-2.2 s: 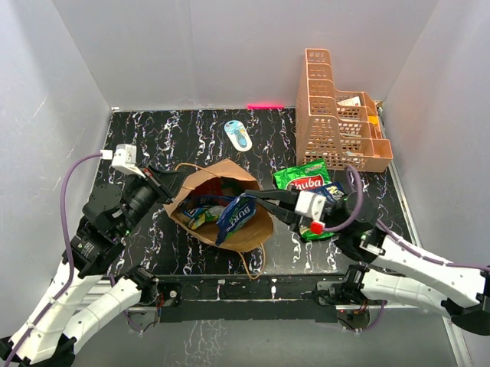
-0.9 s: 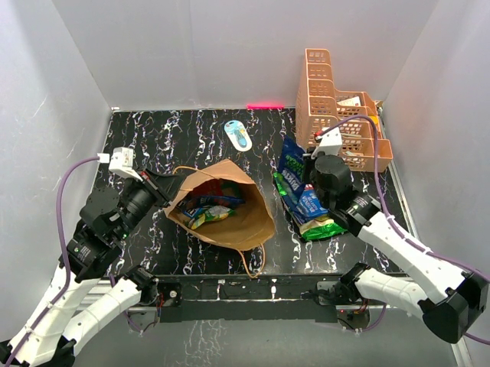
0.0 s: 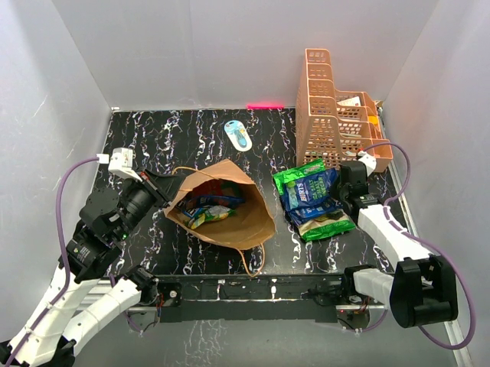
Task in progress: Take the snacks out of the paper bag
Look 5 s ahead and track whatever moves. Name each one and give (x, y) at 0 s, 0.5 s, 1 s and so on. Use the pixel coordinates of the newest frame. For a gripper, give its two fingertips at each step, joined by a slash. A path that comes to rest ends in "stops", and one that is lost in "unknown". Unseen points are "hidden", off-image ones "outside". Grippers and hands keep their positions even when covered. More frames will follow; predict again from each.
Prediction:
blue Burts sweet chilli crisp packet: (214, 202) (214, 202) (215, 203) (216, 205) (216, 206) (216, 206) hidden hidden hidden (228, 210) (270, 165)
robot's left gripper: (183, 174)/(183, 174) (184, 174)/(184, 174) (189, 174)/(189, 174) (197, 177)/(197, 177) (197, 177)/(197, 177) (198, 178)/(198, 178) (198, 178)/(198, 178) (196, 177)/(196, 177) (193, 176)/(193, 176) stops
robot's right gripper: (333, 187)/(333, 187) (336, 193)/(343, 197) (324, 169)/(340, 172) (267, 204)/(273, 184) (218, 240)/(220, 217) (217, 215)/(220, 197) (212, 212)/(215, 194) (208, 205)/(208, 202) (211, 201)/(212, 200) (233, 207)/(233, 206) (278, 163)/(278, 162)

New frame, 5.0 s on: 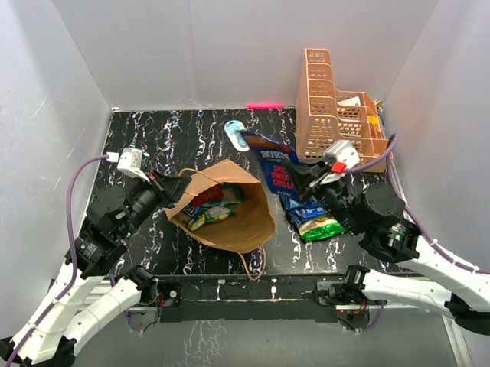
brown paper bag: (222, 207) (222, 207) (222, 206) (222, 206) (222, 206) (222, 207) (227, 212) (226, 214) (226, 214) (225, 218) (222, 224)
blue Burts sweet chilli crisp packet: (273, 162) (301, 157) (309, 172) (314, 186) (316, 193) stops
robot's left gripper: (190, 176)/(190, 176) (192, 176)/(192, 176) (188, 177)/(188, 177) (186, 179)/(186, 179) (186, 179)/(186, 179) (191, 177)/(191, 177) (207, 200)/(207, 200) (212, 214)/(212, 214) stops
robot's right gripper: (283, 159)/(283, 159) (306, 154)/(307, 154) (318, 173)/(318, 173) (321, 184)/(321, 184) (322, 194)/(324, 202) (330, 192)/(338, 207) (276, 203)/(289, 191) (256, 245)/(255, 219) (237, 252)/(237, 243) (222, 257)/(222, 250) (222, 252)/(226, 236)

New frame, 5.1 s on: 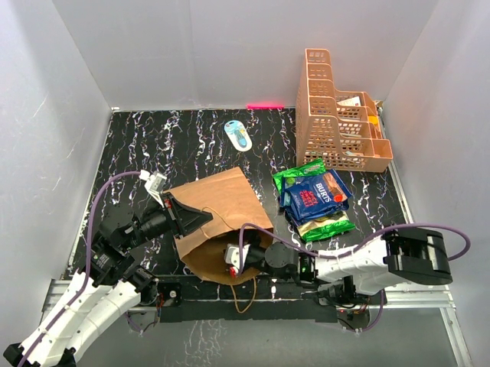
brown paper bag: (221, 225) (209, 220) (207, 216) (212, 217) (211, 217) (211, 217) (208, 213) stops
yellow-green candy packet: hidden hidden hidden (200, 225) (199, 225) (198, 225) hidden (195, 229) (204, 230) (227, 220) (266, 171)
robot's left gripper: (212, 215)/(212, 215) (211, 213)/(211, 213) (204, 208)/(204, 208) (210, 192)/(210, 192) (208, 193)/(208, 193) (208, 195)/(208, 195) (205, 196)/(205, 196) (200, 193)/(200, 193) (195, 189)/(195, 189) (191, 188)/(191, 188) (187, 190)/(187, 190)
robot's right gripper: (223, 249)/(228, 231) (212, 241)/(214, 221) (214, 229)/(216, 211) (220, 249)/(219, 229) (211, 240)/(210, 222) (206, 231)/(204, 214) (203, 216)/(203, 213) (203, 222)/(203, 220) (216, 233)/(216, 231) (245, 233)/(246, 230) (281, 175)/(284, 173)

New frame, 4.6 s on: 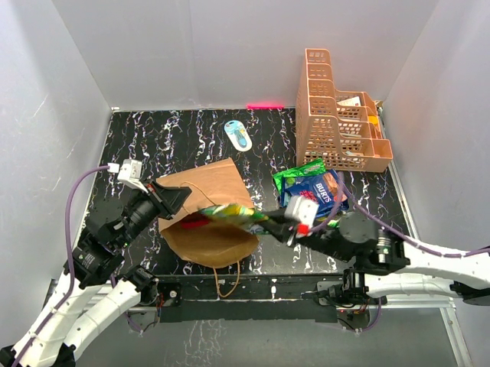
yellow-green candy packet: (234, 216) (278, 155) (302, 151) (320, 168) (322, 181) (325, 188) stops
robot's right gripper: (254, 217)/(255, 214) (288, 169)/(291, 169) (306, 164)/(308, 165) (318, 177)/(319, 179) (318, 190)/(319, 192) (319, 197)/(320, 199) (318, 198)/(323, 211) (302, 194)/(316, 196) (247, 231)/(251, 208) (210, 259)/(210, 237) (217, 222)/(215, 203)

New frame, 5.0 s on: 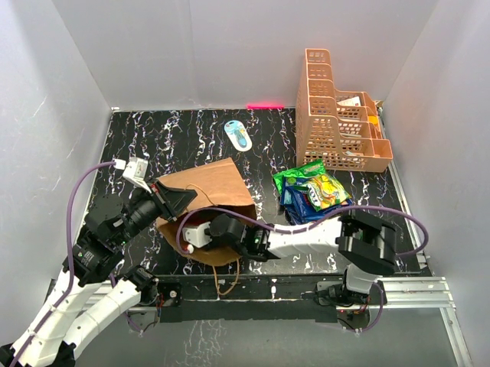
teal snack packet: hidden hidden hidden hidden hidden (205, 232) (231, 224) (272, 166) (332, 169) (323, 181) (317, 181)
robot's left gripper: (196, 192)/(196, 192) (197, 192)/(197, 192) (196, 195)/(196, 195) (190, 194)/(190, 194) (187, 191)/(187, 191) stops
robot's right gripper: (217, 221)/(215, 202) (218, 213)/(217, 193) (218, 195)/(220, 183) (213, 196)/(213, 190) (209, 221)/(209, 216) (216, 232)/(217, 227) (244, 232)/(245, 228) (280, 172)/(283, 171) (327, 167)/(329, 166) (317, 184)/(318, 184) (309, 189)/(311, 188)

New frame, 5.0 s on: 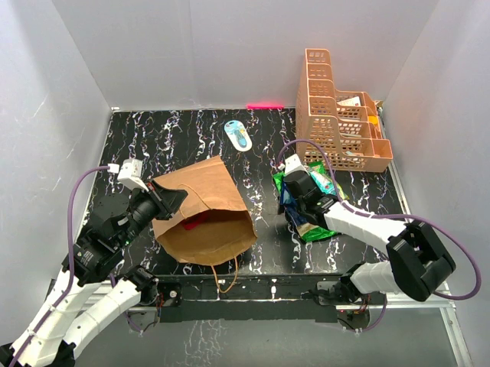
brown paper bag: (204, 212) (204, 212) (201, 214) (198, 217) (198, 217) (198, 217) (194, 211) (188, 211) (183, 216) stops
robot's left gripper: (186, 191)/(186, 191) (186, 191)/(186, 191) (188, 192)/(188, 192) (187, 203)/(187, 203) (191, 205)/(191, 205) (196, 204)/(196, 204) (199, 204)/(199, 204) (194, 204)/(194, 204) (187, 201)/(187, 201) (190, 200)/(190, 200) (192, 201)/(192, 201)
robot's right gripper: (309, 189)/(311, 188) (301, 198)/(314, 190) (283, 195)/(300, 178) (227, 273)/(224, 246) (205, 255)/(202, 241) (201, 238)/(197, 226) (187, 224)/(183, 212) (188, 205)/(188, 205) (197, 213)/(197, 212) (199, 231)/(196, 222) (192, 222)/(187, 211)

